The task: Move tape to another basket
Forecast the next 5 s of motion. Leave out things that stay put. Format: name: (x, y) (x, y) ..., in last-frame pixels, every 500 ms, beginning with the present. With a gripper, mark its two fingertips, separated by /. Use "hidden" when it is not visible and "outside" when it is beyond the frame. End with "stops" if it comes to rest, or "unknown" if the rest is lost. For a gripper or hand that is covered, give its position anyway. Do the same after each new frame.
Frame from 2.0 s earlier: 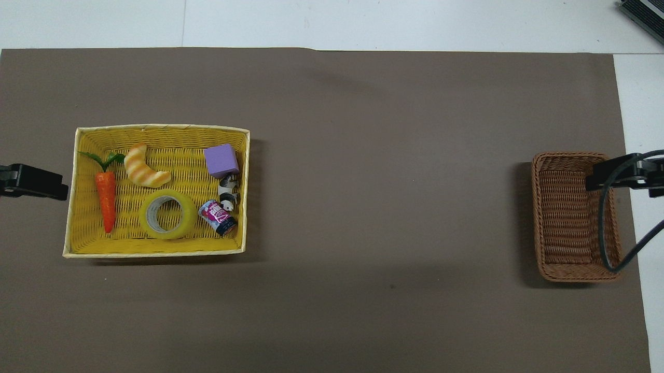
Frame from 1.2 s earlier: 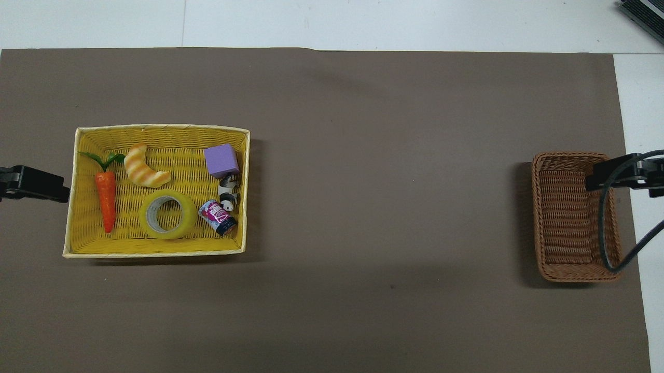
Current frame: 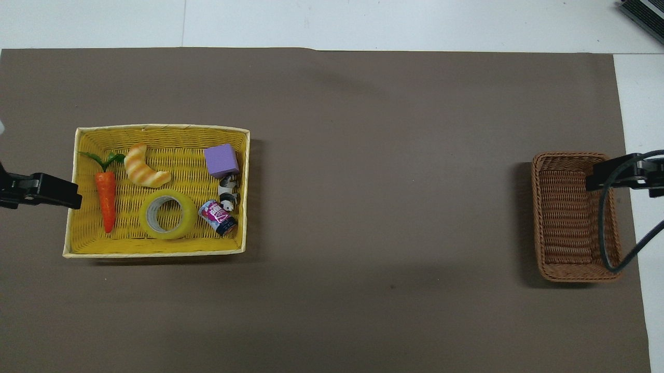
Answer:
yellow tape roll: (168, 214) (168, 214) (168, 214) (168, 214) (167, 212) (161, 203) (173, 199) (224, 206) (297, 219) (340, 228) (388, 242)
robot's left gripper: (74, 201)/(14, 201) (103, 192)/(51, 193) (126, 196)/(80, 200) (152, 200)/(112, 204) (160, 211)/(138, 214) (152, 209)/(143, 211) (149, 201)/(139, 202) (210, 210)/(199, 212) (283, 224)/(273, 227) (325, 234)/(314, 237) (379, 246)/(369, 249)
robot's right gripper: (648, 190)/(589, 184) (648, 190)/(589, 184) (648, 190)/(589, 184) (648, 190)/(589, 184) (648, 190)/(589, 184) (648, 190)/(589, 184) (648, 190)/(589, 184) (649, 191)/(590, 184) (631, 194)/(576, 185) (548, 219)/(506, 206) (476, 230)/(439, 220)

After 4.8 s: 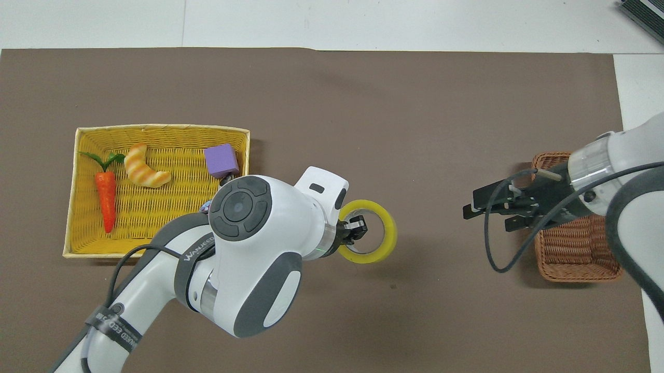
yellow tape roll: (365, 231) (413, 254) (430, 258) (442, 257) (446, 253) (447, 255) (455, 256) (456, 257) (469, 254) (543, 230) (567, 214)
robot's left gripper: (352, 238)/(342, 242) (396, 256)/(386, 259) (415, 261)/(404, 263) (426, 256)/(416, 259) (431, 254)/(421, 257) (432, 256)/(422, 259) (447, 252)/(414, 260) (456, 253)/(409, 264) (407, 230)/(361, 248) (328, 190)/(286, 211) (266, 169)/(221, 189)
robot's right gripper: (504, 224)/(466, 212) (472, 235)/(436, 224) (472, 241)/(437, 234) (485, 249)/(452, 245) (484, 260)/(451, 257) (473, 261)/(452, 259) (467, 261)/(461, 260) (467, 261)/(462, 260) (473, 258)/(471, 258) (546, 237)/(545, 236) (598, 218)/(597, 218)

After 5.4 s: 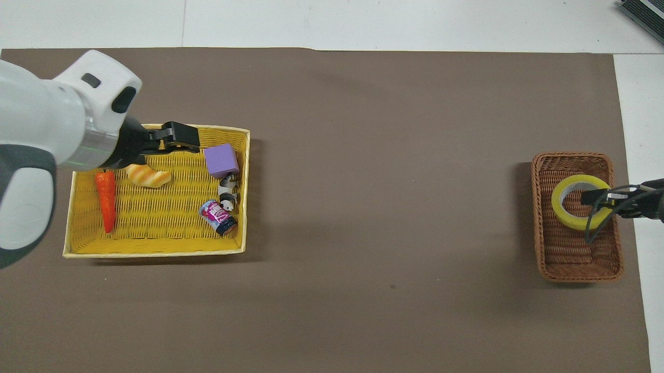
robot's left gripper: (193, 145)/(144, 157) (113, 161)/(56, 160) (62, 183)/outside (67, 183)/(6, 183) (67, 177)/(8, 179) (66, 178)/(8, 179) (66, 178)/(8, 179) (66, 178)/(8, 179) (62, 178)/(1, 179) stops
robot's right gripper: (590, 208)/(589, 207) (584, 210)/(582, 209) (583, 210)/(576, 207) (598, 212)/(569, 203) (600, 212)/(569, 202) (609, 190)/(575, 183) (596, 181)/(555, 173) (643, 177)/(592, 167) (650, 179)/(588, 172) outside/(603, 192) outside/(628, 191)

